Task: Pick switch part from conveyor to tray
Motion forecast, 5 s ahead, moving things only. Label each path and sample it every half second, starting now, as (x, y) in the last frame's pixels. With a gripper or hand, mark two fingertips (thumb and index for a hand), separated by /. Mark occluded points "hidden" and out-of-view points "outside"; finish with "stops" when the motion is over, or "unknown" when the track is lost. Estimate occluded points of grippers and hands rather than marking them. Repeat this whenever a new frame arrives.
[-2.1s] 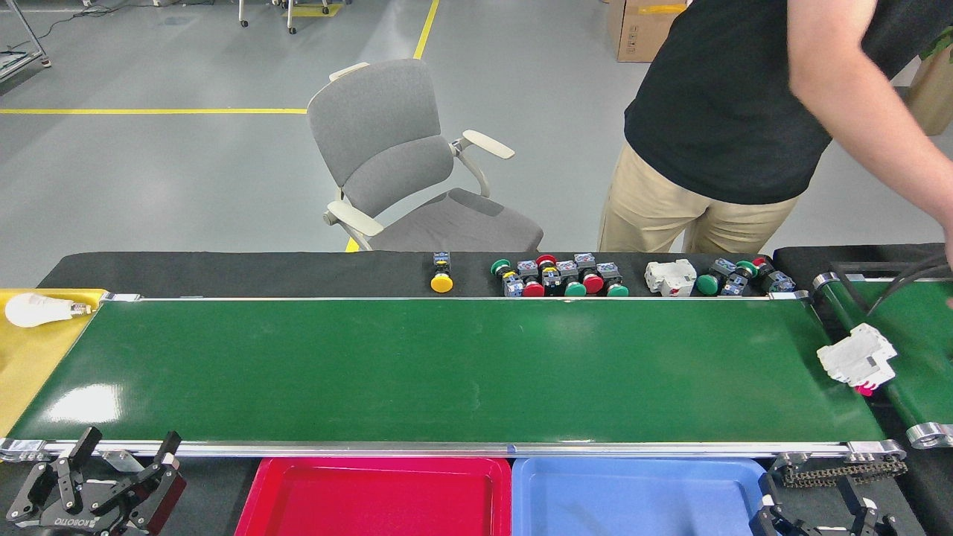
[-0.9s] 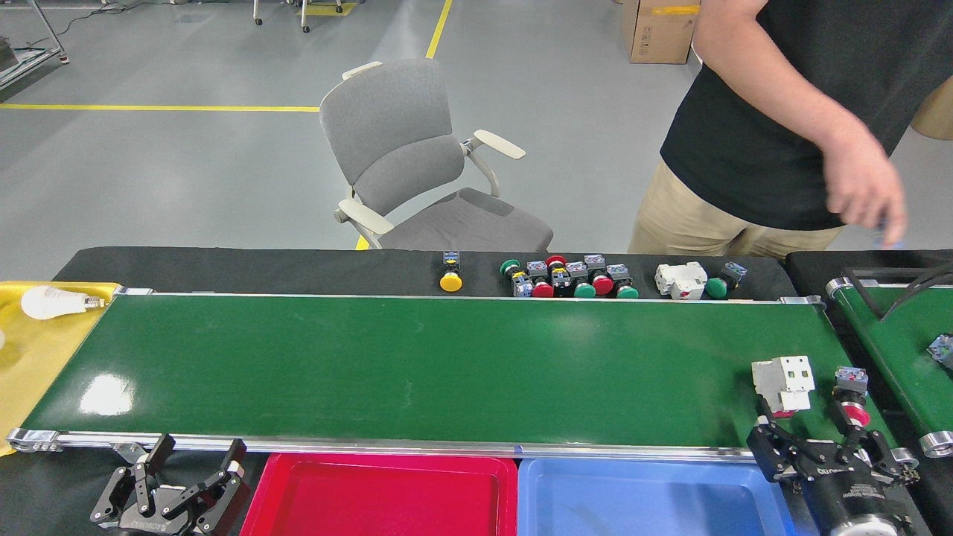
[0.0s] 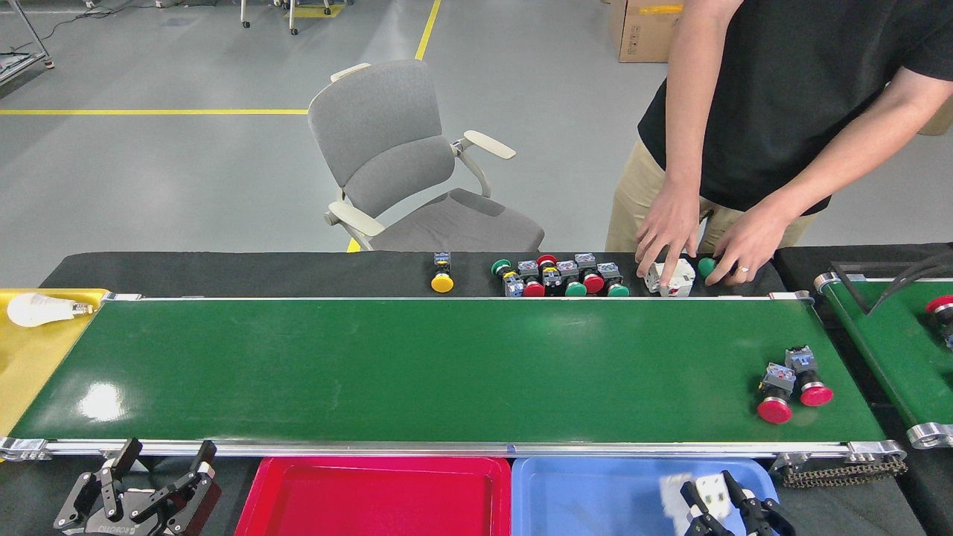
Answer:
white circuit breaker: (697, 499) (709, 513) (722, 515) (727, 517) (729, 518) (728, 518) (725, 516) (730, 518) (731, 520) (729, 519) (724, 516)
white circuit breaker: (670, 277) (731, 247) hidden hidden hidden hidden (910, 367) (863, 377) (833, 384) (798, 382) (756, 377)
red push-button switch: (776, 393) (749, 398) (721, 400) (663, 411) (513, 460) (438, 524) hidden hidden hidden hidden hidden
red push-button switch: (807, 375) (788, 381) (760, 382) (727, 381) (692, 379) (661, 377) (622, 375) (592, 375) (561, 372) (493, 435) (417, 533)
red push-button switch: (946, 320) (924, 330) (883, 341) (788, 361) (755, 359) (725, 359) (687, 356) (659, 356) (629, 356) (595, 354) (557, 353)
green push-button switch: hidden (934, 396) (871, 419) (837, 420) (800, 419) (767, 418) (726, 415) (694, 415) (660, 415) (624, 413) (582, 411)
green push-button switch: (715, 270) hidden hidden (923, 356) (840, 365) (802, 367) (764, 364) (735, 365) (704, 365) (671, 363) (631, 361)
red push-button switch: (590, 272) (600, 274) (605, 275) (614, 275) (645, 272) (765, 244) hidden (941, 365) (896, 379) (854, 392) (811, 389)
green push-button switch: (612, 280) (624, 282) (629, 283) (652, 272) (744, 227) (901, 213) hidden hidden (947, 339) (909, 345) (858, 358)
green push-button switch: (570, 278) (582, 280) (586, 281) (587, 281) (588, 281) (588, 282) (584, 280) (590, 281) (655, 262) (935, 217) hidden
red push-button switch: (548, 270) (559, 271) (563, 272) (565, 272) (566, 272) (565, 273) (562, 271) (566, 273) (576, 278) (771, 272) (945, 355)
yellow push-button switch: (441, 272) (451, 272) stops
green push-button switch: (508, 277) (518, 278) (522, 278) (523, 278) (524, 278) (522, 278) (518, 278) (523, 278) (527, 278) (523, 278) (518, 278)
red push-button switch: (530, 278) (540, 280) (545, 280) (546, 280) (546, 280) (546, 280) (542, 280) (547, 280) (552, 280) (547, 280) (542, 280)
hand on the left: (691, 253)/(664, 286) (789, 229)/(756, 249) (881, 213)/(885, 227) (690, 236)/(662, 253) (672, 255)/(647, 267) (774, 231)/(752, 246) outside (578, 218)/(551, 237) (591, 268)/(567, 280) (773, 243)/(760, 255) (846, 255)/(854, 272)
hand on the right: (716, 250)/(707, 283) outside outside (758, 222)/(757, 255) (753, 200)/(753, 228) (882, 186)/(890, 213) outside (623, 233)/(619, 274) (655, 241)/(644, 267) (916, 191)/(931, 216) outside
robot's left gripper: (141, 444)/(211, 447) (142, 442)/(211, 445) (140, 436)/(210, 441) (146, 435)/(215, 442) (145, 436)/(214, 443) (147, 425)/(215, 433) stops
robot's right gripper: (746, 480)/(683, 499) (811, 462)/(740, 454) (749, 414)/(683, 408) (697, 399)/(689, 398) (544, 425)/(533, 431) (493, 460)/(443, 516) (769, 464)/(698, 456) (646, 391)/(583, 400) (563, 370)/(556, 372) (511, 430)/(455, 474) (561, 455)/(499, 493)

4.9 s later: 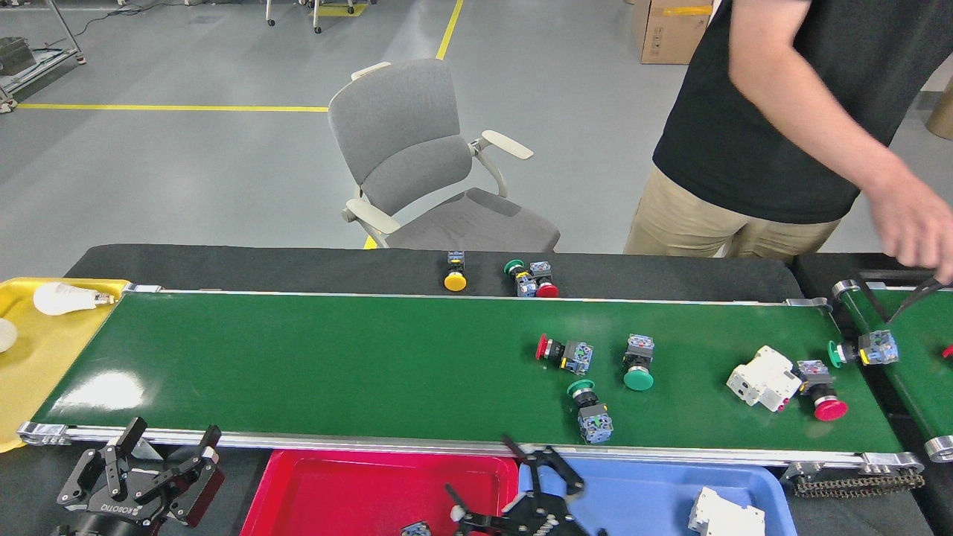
white circuit breaker: (764, 378) (724, 374) (694, 375) (676, 380) (645, 367) (617, 360) (618, 389) (629, 517) (639, 522) stops
red push-button switch: (564, 353) (526, 351) (498, 351) (481, 350) (453, 347) (423, 343) (375, 345) (343, 348) (326, 343) (297, 342) (264, 341)
green push-button switch: (590, 411) (550, 409) (517, 408) (497, 406) (465, 402) (432, 398) (383, 401) (399, 430) (429, 481) (434, 490) (431, 489)
green push-button switch: (639, 362) (601, 359) (571, 359) (552, 359) (523, 356) (492, 351) (444, 353) (412, 356) (392, 352) (364, 351) (330, 349)
red push-button switch: (819, 390) (779, 384) (750, 386) (736, 390) (703, 372) (668, 367) (622, 360) (593, 362) (573, 364) (538, 363) (501, 361)
green push-button switch: (864, 350) (835, 392) (805, 399) (788, 405) (754, 394) (717, 388) (674, 384) (643, 384) (619, 387) (583, 377) (547, 360)
green push-button switch: hidden hidden (949, 337) (937, 348) (888, 370) (843, 381) (792, 372) (762, 372) (741, 377) (708, 377) (669, 373)
red push-button switch: (951, 354) (920, 357) (844, 388) (832, 396) (799, 391) (760, 387) (710, 381) (678, 383) (656, 385) (623, 382) (584, 374)
yellow push-button switch: (454, 271) (449, 272) (541, 270) (905, 234) hidden (937, 375) (837, 392) (814, 396) (793, 404) (759, 402) (718, 398)
green push-button switch: (520, 278) (515, 278) (566, 270) (926, 225) hidden hidden (930, 353) (865, 367) (824, 381) (786, 383) (746, 378)
red push-button switch: (543, 280) (537, 278) (587, 278) (943, 235) hidden hidden hidden hidden (946, 363) (901, 374) (822, 384)
hand on the left: (926, 262)/(944, 281) (530, 230)/(498, 237) (533, 266)/(552, 289) (923, 229)/(898, 243) outside (917, 247)/(936, 268) (752, 191)/(735, 214) (704, 194)/(691, 212) (706, 214)/(690, 228) (691, 213)/(675, 227) (677, 211)/(662, 224)
hand on the right: outside (664, 203)/(664, 235) (572, 260)/(567, 289) (911, 198)/(938, 238) outside outside outside outside (886, 228)/(889, 237) (869, 236)/(864, 252) (849, 239)/(844, 252)
robot's left gripper: (146, 423)/(216, 431) (150, 426)/(219, 435) (151, 425)/(219, 433) (338, 407)/(395, 433) (458, 425)/(516, 460) (403, 398)/(462, 418) (377, 396)/(412, 403) (404, 430)/(417, 435) (351, 466)/(404, 500) (244, 405)/(306, 418) (304, 361)/(355, 377)
robot's right gripper: (501, 441)/(445, 492) (729, 487)/(654, 486) (727, 422)/(656, 418) (728, 400)/(660, 395) (678, 374)/(624, 371) (624, 362)/(618, 362) (628, 379)/(620, 379) (677, 499)/(605, 508) (714, 443)/(641, 438) (662, 394)/(598, 403) (614, 376)/(557, 390)

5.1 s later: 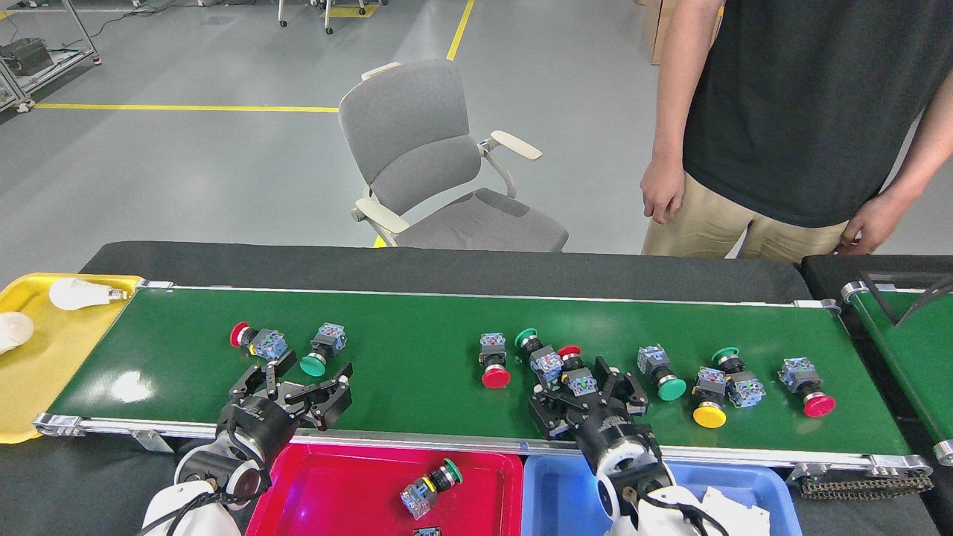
red push-button switch: (426, 534) (420, 534) hidden hidden hidden (428, 534) (431, 534) (426, 534) hidden (408, 524) (404, 526)
red push-button switch: (258, 341) (221, 344) (196, 344) (169, 343) (139, 343) (127, 332) (111, 329) (69, 357) (73, 362) (58, 371) (48, 376)
green push-button switch: (323, 348) (286, 350) (289, 372) (350, 454) (375, 504) (384, 500) (389, 496) (383, 499) (383, 500) (374, 505) (369, 506)
red push-button switch: (493, 360) (455, 359) (428, 359) (401, 359) (368, 359) (347, 354) (326, 350) (296, 350) (379, 421) (387, 494) (383, 496)
green push-button switch: (539, 356) (509, 349) (390, 480) (348, 526) (335, 533) (342, 531) (347, 527) (341, 528) (345, 530) (338, 533) (334, 534)
green push-button switch: (661, 372) (620, 368) (592, 368) (564, 369) (530, 367) (506, 365) (482, 357) (446, 356) (419, 354) (378, 356) (344, 356)
red push-button switch: (576, 372) (542, 362) (435, 492) (455, 522) (462, 527) (472, 525) (477, 523) (471, 525) (476, 527) (472, 527) (468, 528)
yellow push-button switch: (709, 398) (666, 390) (638, 390) (609, 392) (574, 392) (552, 390) (538, 383) (478, 404) (433, 459) (426, 466) (423, 467)
green push-button switch: (737, 377) (695, 371) (668, 371) (640, 372) (606, 372) (582, 369) (558, 347) (527, 345) (504, 345) (464, 345) (430, 345)
red push-button switch: (806, 386) (762, 379) (735, 380) (707, 382) (673, 381) (647, 383) (621, 382) (583, 378) (555, 378) (512, 377) (477, 375)
hand on the right: (844, 240)/(840, 252) (827, 235)/(821, 247) (824, 234)/(819, 247) (829, 235)/(824, 248) (827, 235)/(822, 248) (845, 241)/(839, 254) (857, 245)/(850, 258) (846, 241)/(840, 253) (857, 246)/(850, 259) (846, 240)/(840, 252) (836, 235)/(831, 249)
robot's left gripper: (299, 357)/(350, 370) (280, 357)/(316, 356) (294, 365)/(301, 365) (331, 491)/(378, 531) (245, 437)/(307, 447) (318, 364)/(375, 379) (301, 339)/(356, 341) (303, 345)/(309, 345) (348, 398)/(395, 437) (268, 425)/(324, 447) (237, 404)/(300, 412)
robot's right gripper: (600, 365)/(546, 377) (527, 358)/(526, 358) (450, 460)/(395, 511) (608, 460)/(542, 481) (645, 426)/(574, 426) (592, 403)/(528, 405) (552, 372)/(550, 372) (483, 392)/(478, 393) (494, 425)/(425, 452) (780, 456)/(704, 449) (864, 470)/(792, 470)

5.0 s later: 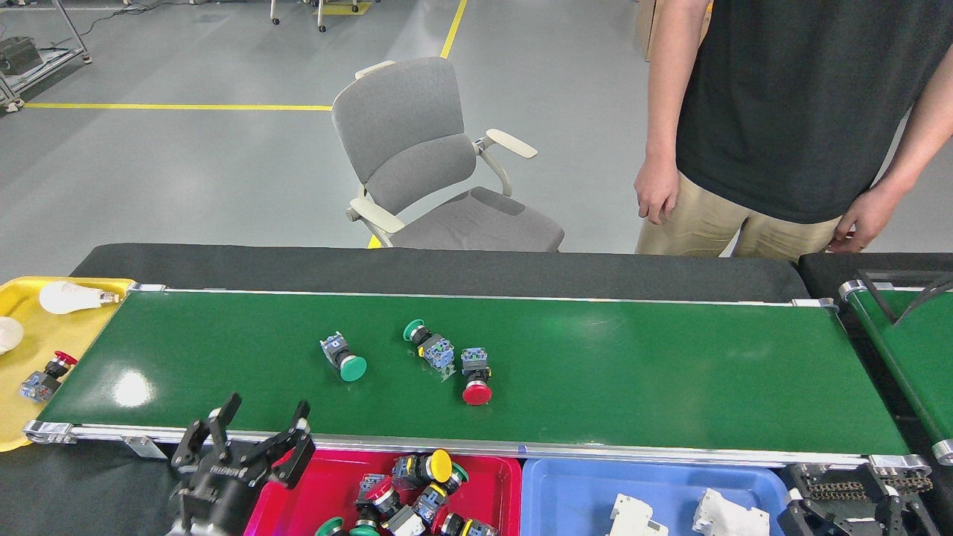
white circuit breaker: (731, 518) (715, 511) stops
red push-button switch: (48, 377) (21, 394) stops
green push-button switch: (343, 356) (295, 362) (259, 361) (245, 362) (309, 443) (327, 489) (317, 491) stops
green push-button switch: (429, 345) (383, 348) (349, 349) (322, 349) (295, 345) (265, 345) (231, 347) (197, 348) (167, 349) (141, 348) (111, 349)
red push-button switch: (475, 375) (430, 377) (393, 378) (364, 378) (336, 376) (304, 376) (268, 378) (234, 378) (262, 397) (324, 453) (342, 484)
hand on the left: (669, 210)/(654, 223) (646, 207)/(632, 220) stops
hand on the right: (835, 235)/(831, 249) (809, 227)/(804, 239) stops
robot's left gripper: (243, 396)/(306, 404) (260, 382)/(320, 386) (234, 356)/(291, 352) (249, 361)/(254, 360) (309, 441)/(358, 475) (240, 430)/(299, 444) (202, 404)/(265, 411) (217, 375)/(268, 375) (253, 384)/(259, 384) (325, 438)/(375, 476) (208, 449)/(270, 462)
robot's right gripper: (865, 470)/(793, 470) (864, 470)/(793, 471) (862, 467)/(792, 468) (865, 466)/(795, 464) (884, 468)/(811, 463) (881, 467)/(809, 463) (878, 456)/(806, 453) (868, 449)/(798, 447) (852, 446)/(784, 446) (853, 452)/(784, 450) (863, 472)/(789, 476)

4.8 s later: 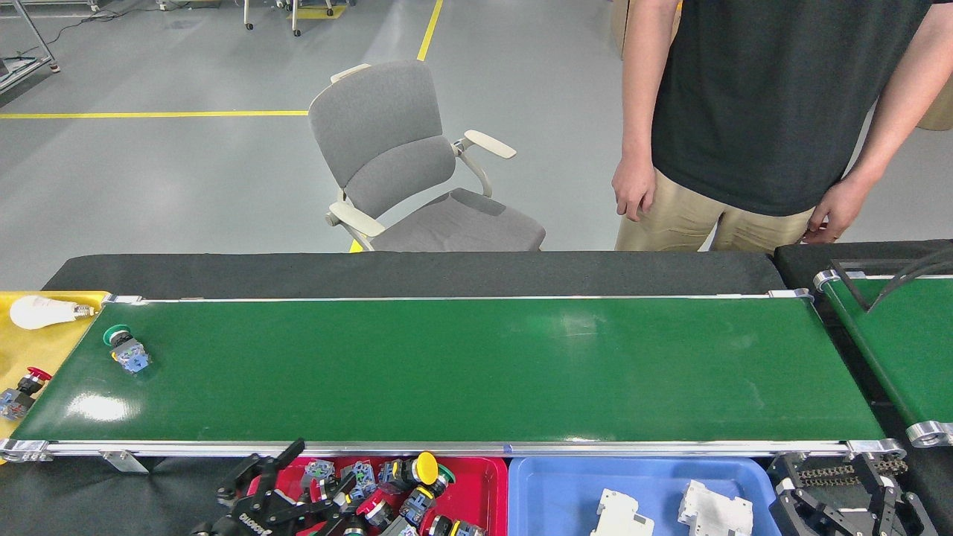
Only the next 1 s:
green push-button switch: (127, 348) (92, 350) (43, 366)
robot's left gripper: (295, 447)/(347, 481) (119, 462)/(191, 458) (104, 467)/(178, 463)

